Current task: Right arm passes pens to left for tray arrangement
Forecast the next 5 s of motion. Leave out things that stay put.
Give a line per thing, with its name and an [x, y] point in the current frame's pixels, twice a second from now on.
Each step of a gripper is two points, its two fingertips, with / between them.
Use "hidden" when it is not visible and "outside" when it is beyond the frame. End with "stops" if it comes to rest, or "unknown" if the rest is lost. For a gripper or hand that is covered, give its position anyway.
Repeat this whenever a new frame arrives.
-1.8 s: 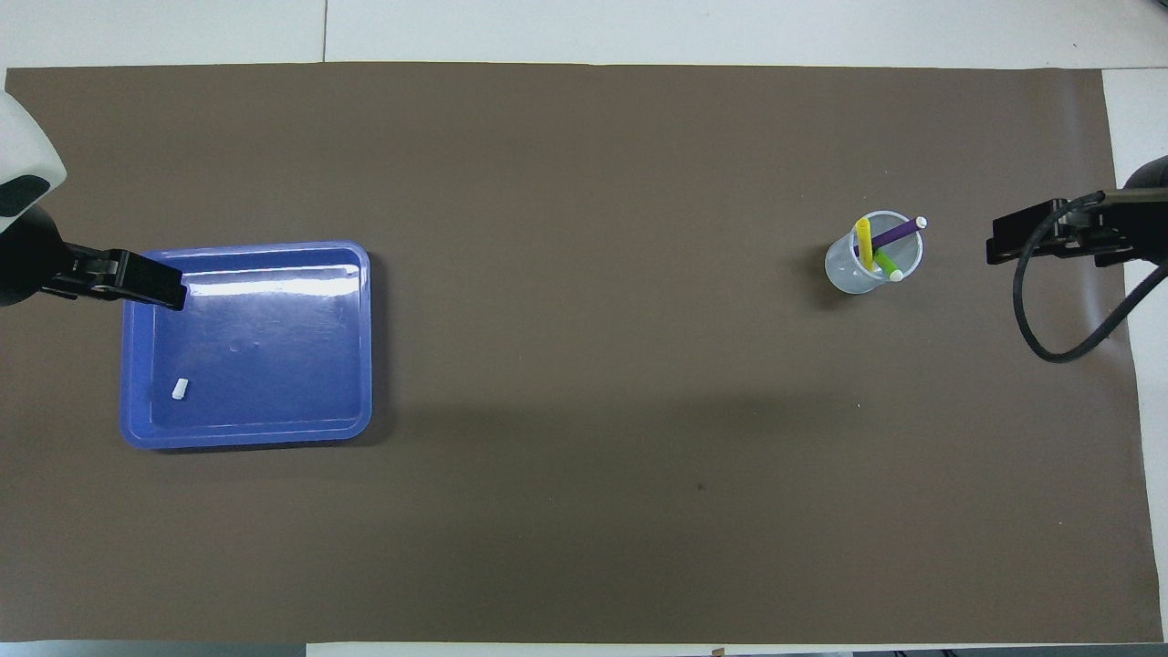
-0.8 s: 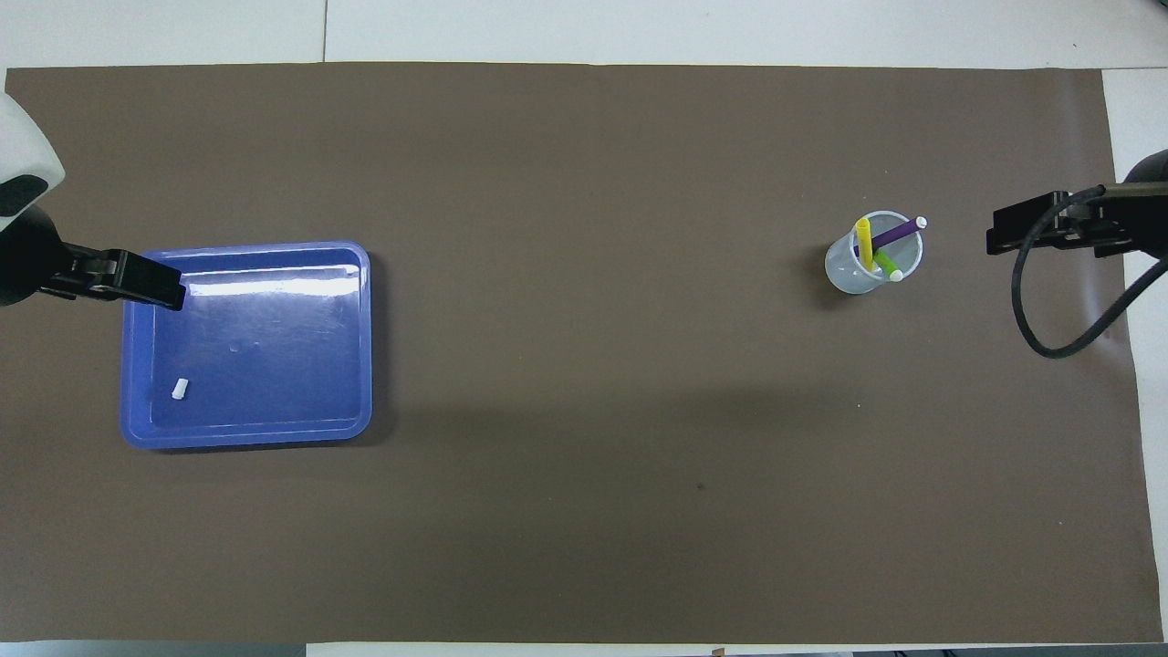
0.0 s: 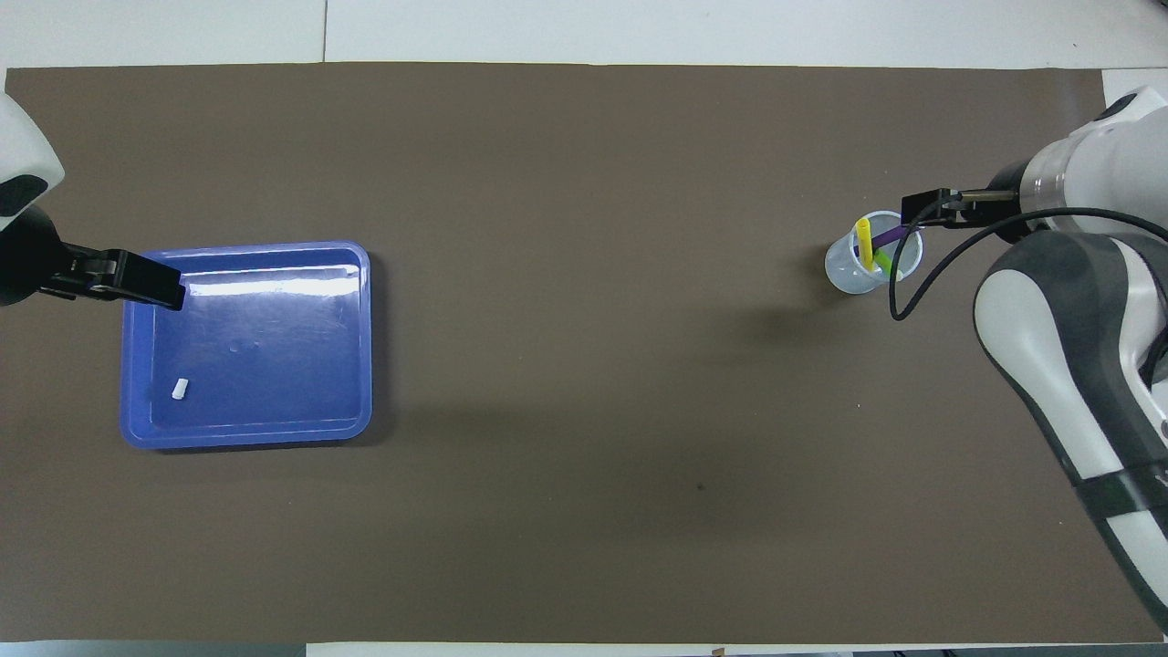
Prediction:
purple pen: [883, 241] [883, 241] [883, 241] [883, 239] [889, 229] [912, 220] [762, 212] [582, 208] [506, 232] [491, 242] [491, 240]
robot's left gripper: [173, 296]/[72, 287] [173, 296]/[72, 287] [172, 296]/[72, 287] [173, 297]/[73, 287] [173, 297]/[73, 288] [176, 297]/[77, 288] [253, 264]/[174, 311] [374, 187]/[348, 287] [439, 177]/[460, 277] [458, 188]/[479, 284] [468, 201]/[483, 268]
robot's right gripper: [985, 219]/[906, 216] [963, 218]/[898, 198] [928, 232]/[887, 203] [909, 220]/[900, 213] [928, 205]/[918, 198] [978, 191]/[967, 182] [815, 194]/[807, 181] [650, 200]/[645, 183] [549, 237]/[545, 219] stops

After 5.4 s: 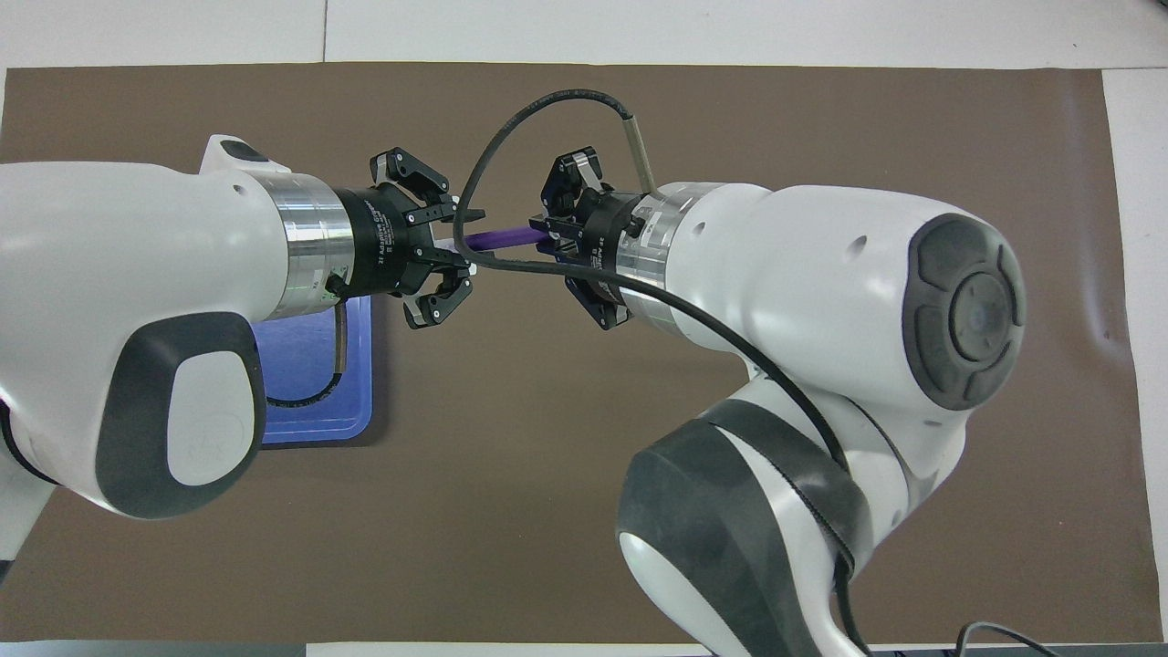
purple pen: [491, 239] [495, 231] [439, 203] [344, 220] [255, 277] [268, 318] [297, 337] [305, 335] stops
green pen: hidden hidden hidden hidden [881, 261] [881, 261] [881, 261] [881, 261] [889, 253] [913, 242] [811, 244]
robot's left gripper: [474, 214]/[483, 251] [478, 220]/[482, 239] [454, 202]/[458, 221] [322, 183]/[322, 202] [244, 248]/[234, 260] [278, 297]/[265, 301] [304, 317]/[291, 319] [313, 315]/[294, 318] [325, 293]/[261, 304] [292, 246]/[219, 260] [293, 201]/[230, 254]
robot's right gripper: [547, 236]/[542, 219] [548, 227]/[543, 210] [591, 265]/[560, 192] [773, 265]/[706, 225] [916, 261]/[847, 254] [920, 266]/[866, 269] [916, 260]/[875, 265] [907, 265]/[876, 268] [903, 261]/[890, 263] [966, 255]/[950, 257] [811, 260]/[795, 265]

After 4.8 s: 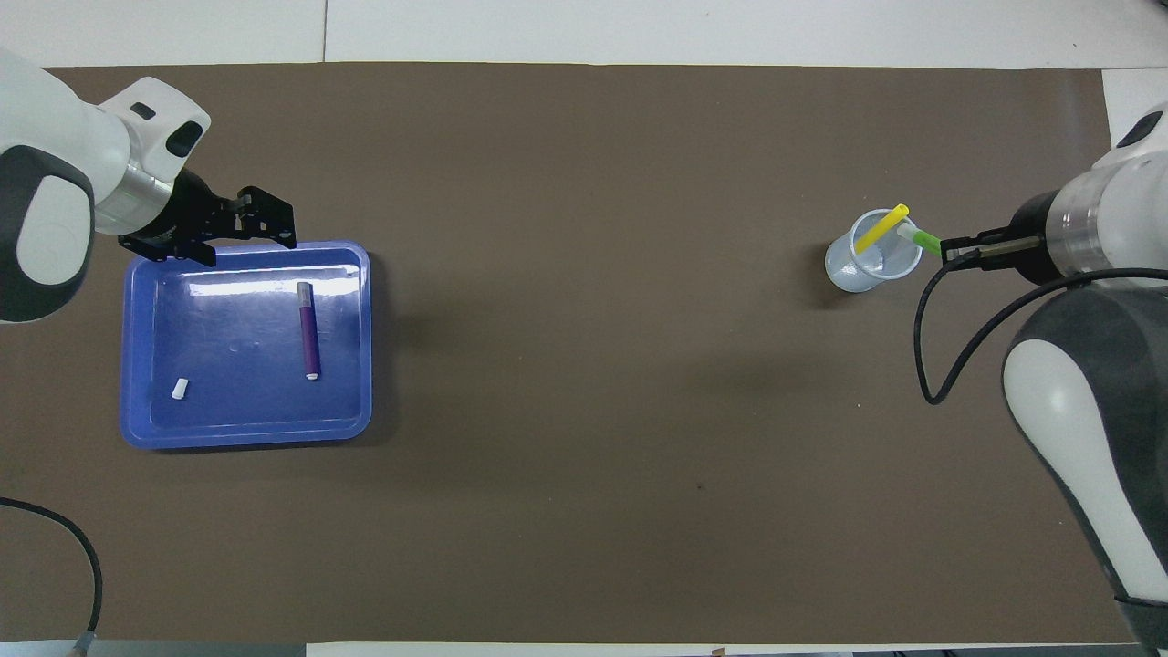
green pen: [927, 241] [679, 248] [566, 260] [505, 288] [500, 297] [500, 297] [500, 299] [499, 307] [488, 303] [391, 269] [299, 298]
robot's left gripper: [284, 223]/[211, 252] [307, 178]/[260, 255] [396, 171]/[371, 264] [466, 217]/[455, 314] [492, 237]/[488, 340] [494, 261]/[498, 355] [500, 275]/[503, 336] [500, 291]/[501, 310] [494, 285]/[495, 304] [413, 247]/[414, 266] [284, 275]/[278, 288]
robot's right gripper: [911, 250]/[895, 254] [719, 257]/[704, 265] [605, 270]/[592, 283] [546, 293]/[535, 309] [540, 299]/[529, 315] [539, 299]/[529, 316] [539, 299]/[529, 315] [535, 303]/[524, 320] [541, 293]/[520, 324] [633, 244]/[570, 327] [808, 197]/[738, 259]

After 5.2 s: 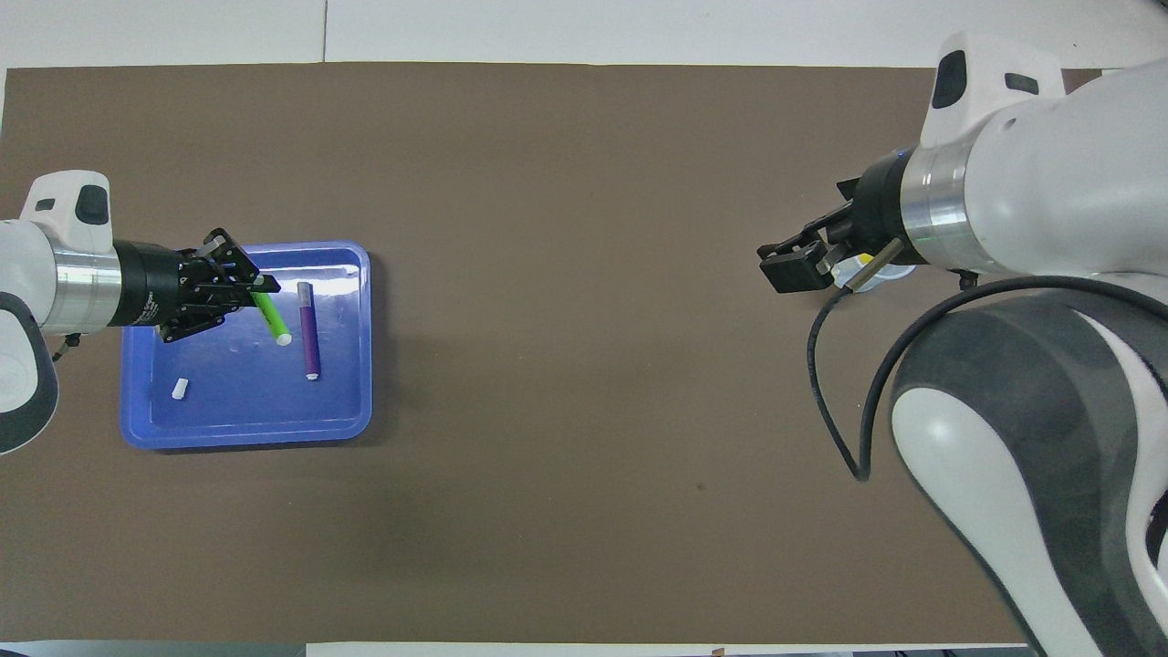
green pen: [266, 308] [240, 320] [246, 323] [253, 323] [264, 323] [261, 323] [261, 323] [261, 323] [261, 323] [261, 323] hidden
yellow pen: [887, 248] [887, 248] [887, 248] [887, 248] [887, 249] [887, 251] [884, 254] [892, 233] [853, 219] [755, 213] [589, 237]
robot's left gripper: [263, 289]/[254, 298] [247, 309]/[235, 311] [259, 313]/[247, 314] [263, 312]/[238, 315] [274, 307]/[213, 315] [256, 279]/[191, 287] [253, 197]/[192, 238] [274, 156]/[238, 239] [286, 123]/[286, 227] [340, 135]/[349, 239] [464, 179]/[481, 281]
robot's right gripper: [862, 192]/[784, 248] [987, 200]/[898, 207] [972, 217]/[899, 193] [942, 239]/[880, 205] [938, 240]/[885, 209] [931, 245]/[885, 219] [914, 229]/[902, 224] [927, 207]/[915, 201] [942, 180]/[928, 172] [773, 191]/[765, 175] [634, 215]/[631, 196]

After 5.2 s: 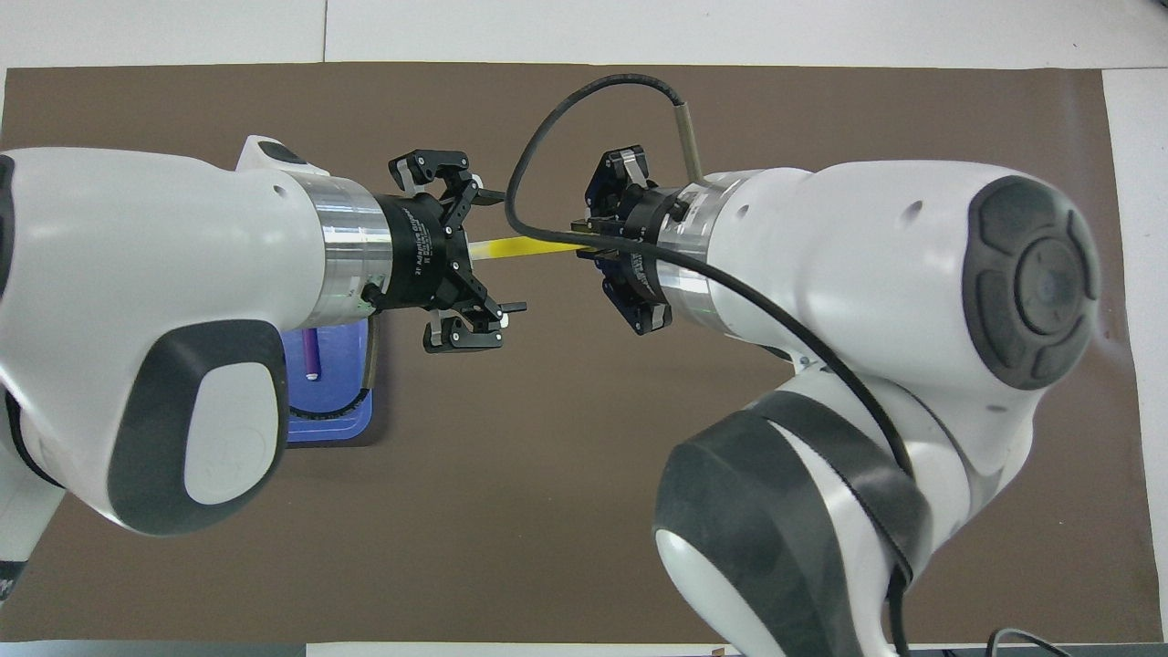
yellow pen: [527, 246] [514, 260] [512, 259] [510, 254] [505, 250] [486, 238] [418, 203] [243, 231] [187, 287] [186, 323] [211, 349]
robot's left gripper: [488, 196]/[506, 296] [485, 189]/[514, 287] [486, 198]/[507, 276] [494, 217]/[506, 261] [497, 231]/[502, 250] [484, 223]/[488, 240] [396, 181]/[400, 198] [250, 215]/[246, 229] [197, 283]/[187, 288] [203, 324]/[192, 324] [221, 344]/[211, 344]
robot's right gripper: [596, 238]/[592, 218] [559, 263]/[554, 243] [559, 262]/[554, 243] [558, 253]/[554, 234] [554, 245]/[549, 226] [560, 259]/[548, 212] [677, 265]/[632, 180] [863, 244]/[789, 198] [1053, 232]/[963, 212] [1143, 260]/[1041, 238] [1139, 270]/[1035, 251]

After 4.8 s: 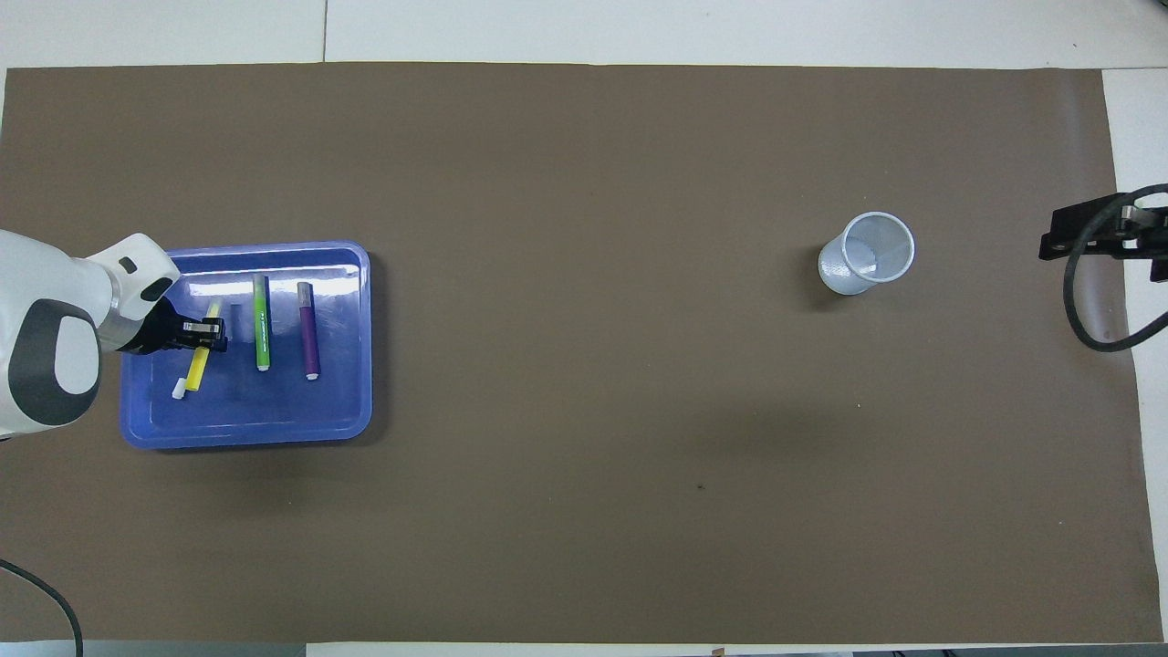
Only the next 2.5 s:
robot's left gripper: [219, 340]/[208, 340] [223, 345]/[201, 346] [233, 334]/[171, 338] [196, 259]/[122, 260] [155, 265]/[58, 262] [104, 309]/outside
robot's right gripper: [1150, 265]/[1046, 244] [1120, 271]/[1016, 255] [1118, 273]/[1013, 257] [1123, 278]/[1019, 267] stops

